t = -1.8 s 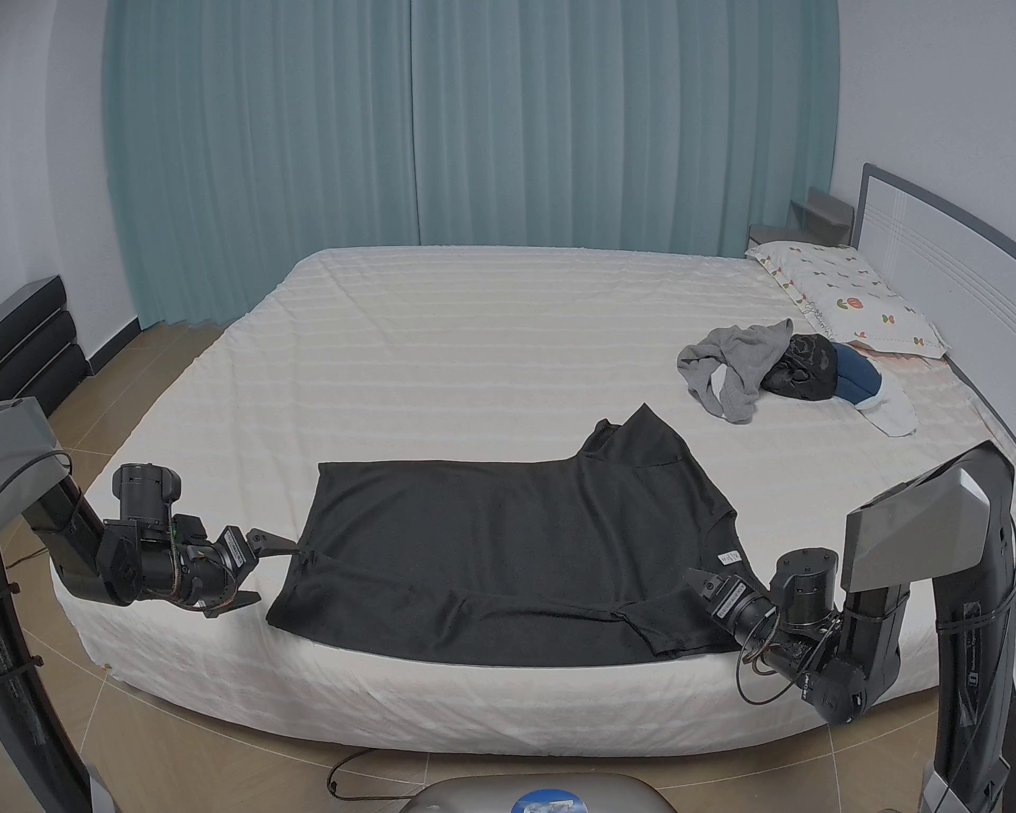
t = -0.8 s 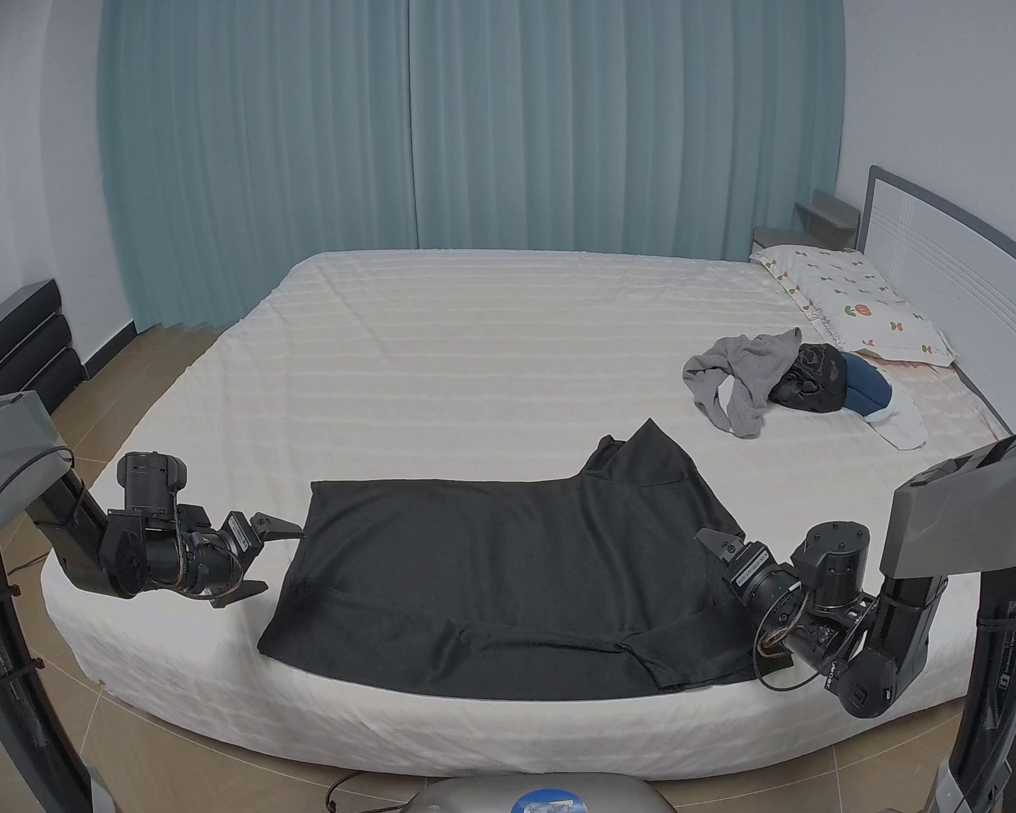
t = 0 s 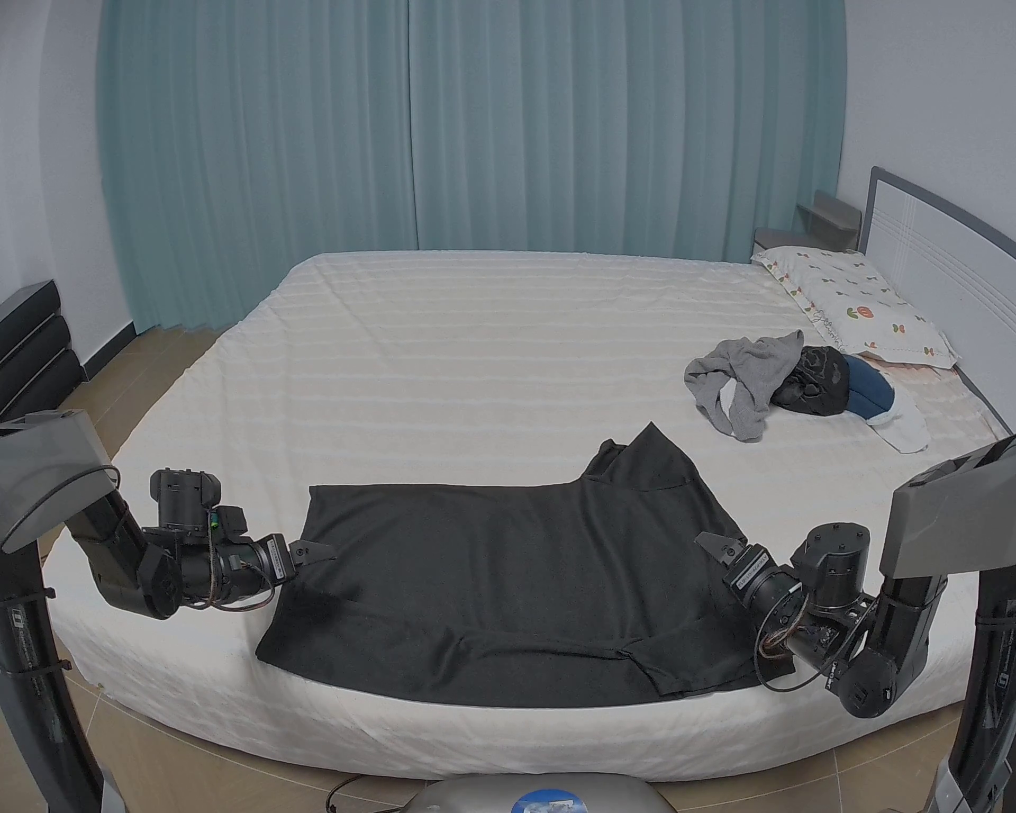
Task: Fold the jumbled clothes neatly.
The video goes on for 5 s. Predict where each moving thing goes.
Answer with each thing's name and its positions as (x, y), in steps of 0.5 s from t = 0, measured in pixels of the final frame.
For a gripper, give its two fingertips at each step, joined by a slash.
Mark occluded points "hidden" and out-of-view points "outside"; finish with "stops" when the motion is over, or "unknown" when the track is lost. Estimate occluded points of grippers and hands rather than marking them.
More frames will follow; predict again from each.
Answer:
robot's left gripper: (283, 574)/(333, 553) (294, 588)/(342, 569) (302, 587)/(305, 586) (286, 575)/(290, 574) (282, 574)/(285, 572) (281, 575)/(284, 573) (280, 574)/(282, 572) (268, 577)/(271, 576) (249, 601)/(252, 599) (245, 621)/(248, 619) (247, 633)/(249, 631)
robot's right gripper: (705, 531)/(738, 580) (704, 534)/(738, 582) (705, 534)/(742, 579) (730, 552)/(771, 580) (720, 565)/(761, 581) (711, 583)/(753, 596) (734, 597)/(739, 598) (750, 590)/(753, 591) (774, 590)/(776, 591) (795, 591)/(797, 592) (796, 601)/(798, 601)

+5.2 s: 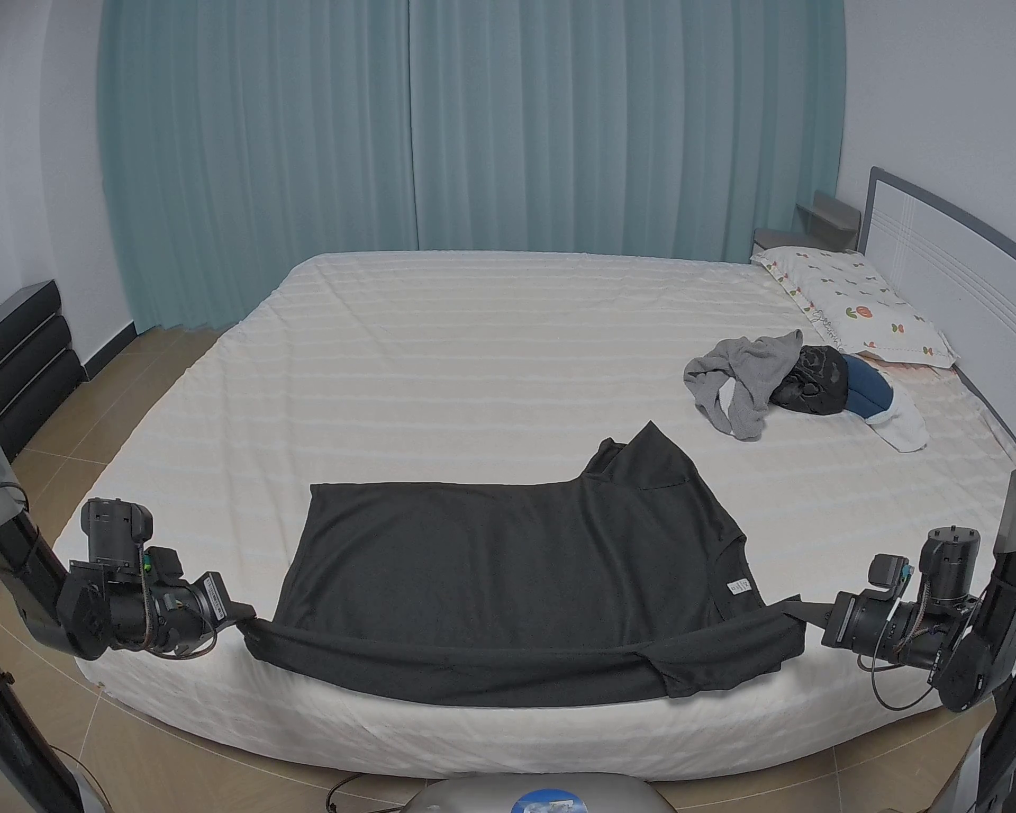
black T-shirt: (527, 583) (527, 583) (527, 583) (527, 588) (527, 599) (528, 608) stops
robot's left gripper: (250, 615)/(253, 613) (265, 601)/(268, 599) (275, 610)/(288, 601) (252, 614)/(294, 571) (248, 612)/(289, 566) (248, 573)/(288, 526) (283, 506)/(321, 463) (301, 514)/(339, 476) (306, 517)/(336, 489) (315, 504)/(317, 502) (312, 502)/(315, 500)
robot's right gripper: (791, 599)/(793, 599) (766, 583)/(768, 584) (749, 593)/(759, 596) (740, 566)/(781, 579) (744, 558)/(786, 571) (744, 554)/(786, 568) (744, 553)/(787, 566) (735, 548)/(780, 561) (728, 530)/(773, 545) (706, 470)/(752, 491) (681, 461)/(727, 481)

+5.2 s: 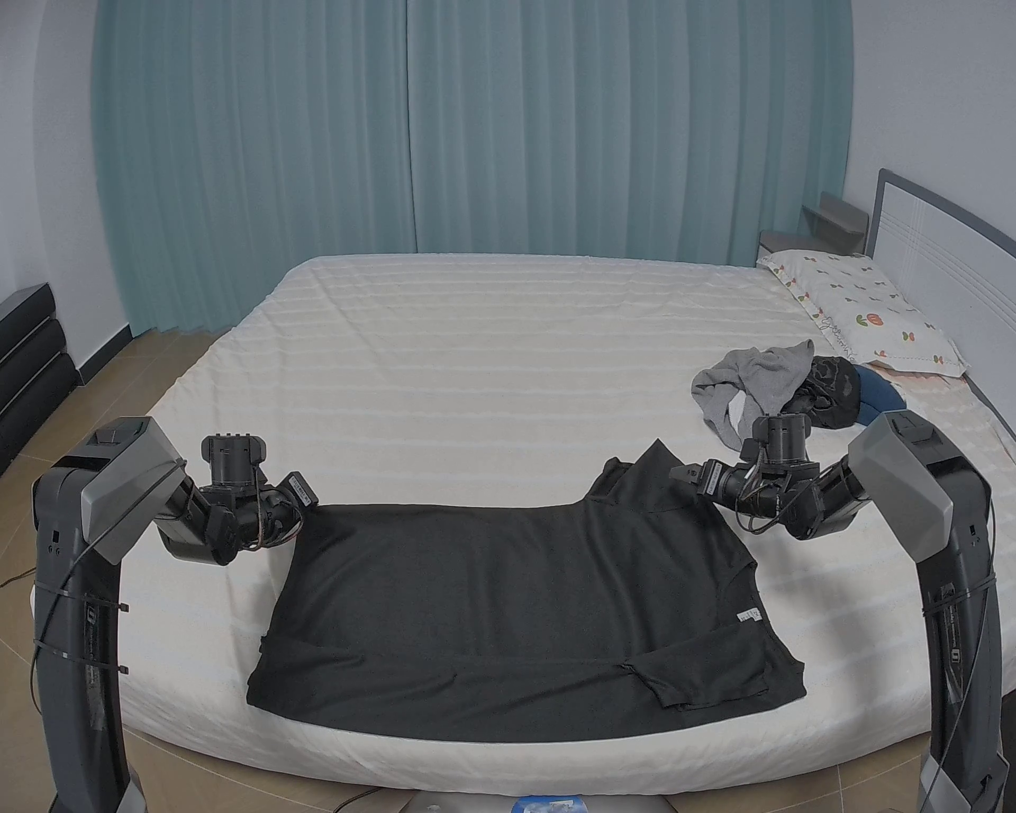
black T-shirt: (529, 613) (529, 611) (529, 607) (526, 600) (523, 599) (522, 607) (522, 619) (524, 637) stops
robot's left gripper: (313, 504)/(315, 502) (312, 503)/(314, 501) (303, 489)/(305, 487) (289, 478)/(291, 476) (286, 479)/(288, 477) (284, 488)/(287, 485) (274, 503)/(277, 501) (267, 550)/(270, 548) (269, 596)/(272, 594) (249, 618)/(296, 591) (260, 563)/(302, 527)
robot's right gripper: (675, 466)/(720, 487) (696, 481)/(699, 482) (711, 461)/(713, 462) (718, 449)/(720, 450) (719, 450)/(721, 451) (727, 465)/(729, 466) (737, 492)/(739, 493) (751, 545)/(753, 546) (751, 591)/(753, 592) (735, 556)/(777, 577) (740, 523)/(779, 549)

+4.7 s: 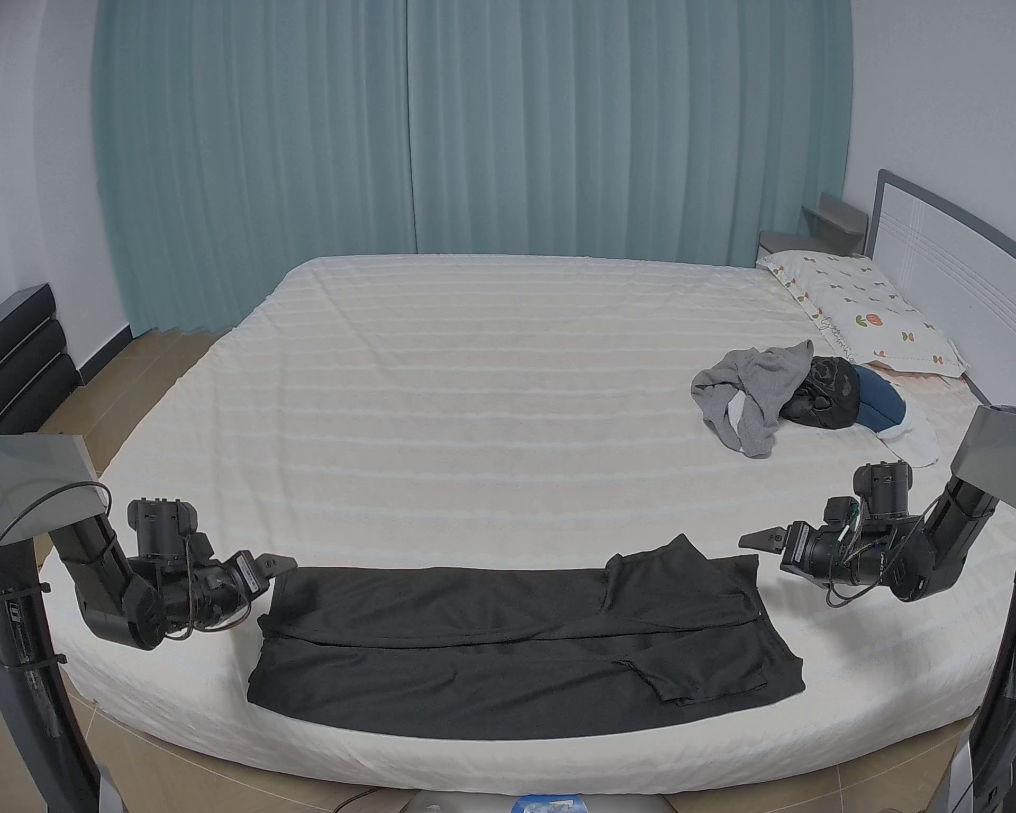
robot's left gripper: (248, 596)/(293, 565) (267, 567)/(310, 532) (283, 574)/(301, 559) (276, 563)/(279, 561) (270, 558)/(272, 556) (268, 559)/(270, 556) (268, 559)/(270, 556) (246, 575)/(285, 535) stops
robot's right gripper: (743, 536)/(783, 560) (738, 519)/(775, 548) (733, 522)/(770, 552) (730, 525)/(767, 554) (727, 530)/(761, 557) (751, 533)/(753, 535) (752, 530)/(756, 534) (727, 508)/(760, 540) (704, 543)/(741, 565) (721, 581)/(724, 582) (740, 589)/(742, 589)

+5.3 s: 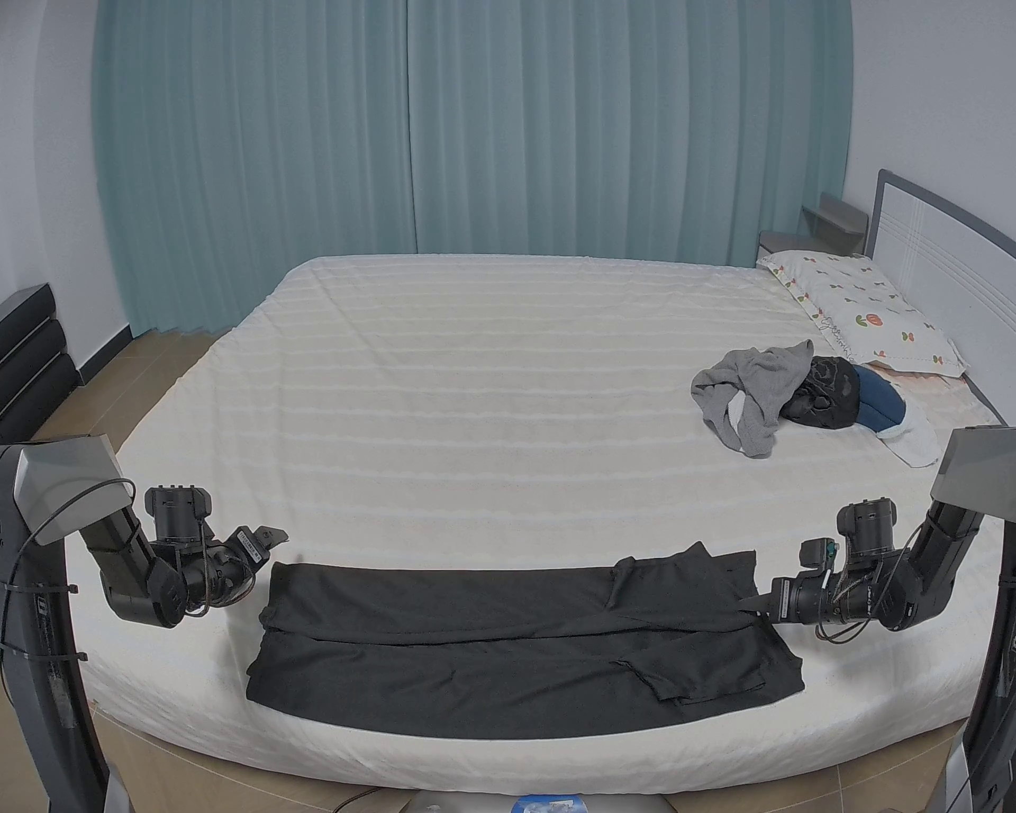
robot's left gripper: (245, 578)/(284, 537) (243, 590)/(284, 550) (264, 623)/(314, 588) (265, 614)/(289, 599) (269, 596)/(271, 595) (267, 590)/(270, 588) (266, 587)/(269, 585) (263, 527)/(265, 525) (255, 531)/(257, 529) (258, 603)/(261, 602) (259, 604)/(262, 603)
robot's right gripper: (743, 597)/(745, 597) (729, 602)/(760, 602) (726, 569)/(767, 581) (728, 564)/(769, 579) (728, 579)/(771, 596) (718, 593)/(762, 606) (737, 597)/(739, 598) (739, 511)/(741, 513) (744, 528)/(746, 529) (750, 586)/(752, 587) (752, 591)/(754, 591)

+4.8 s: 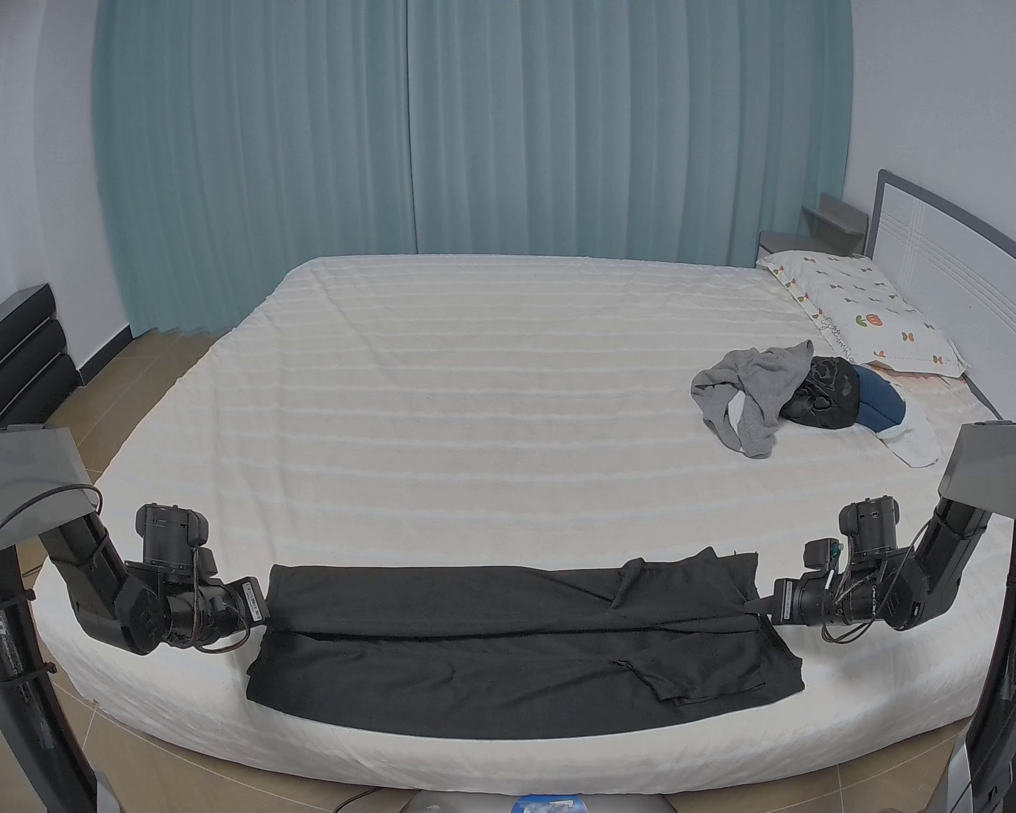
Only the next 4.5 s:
robot's left gripper: (259, 610)/(262, 608) (257, 600)/(260, 599) (241, 620)/(283, 606) (245, 583)/(291, 542) (274, 575)/(288, 562) (271, 568)/(274, 565) (265, 567)/(267, 565) (263, 569)/(265, 566) (245, 585)/(283, 545) (240, 584)/(282, 540)
robot's right gripper: (749, 600)/(752, 600) (756, 590)/(758, 591) (735, 604)/(767, 605) (732, 550)/(774, 570) (729, 542)/(770, 564) (736, 546)/(749, 555) (752, 547)/(754, 549) (758, 547)/(760, 549) (740, 528)/(776, 555) (742, 500)/(780, 530)

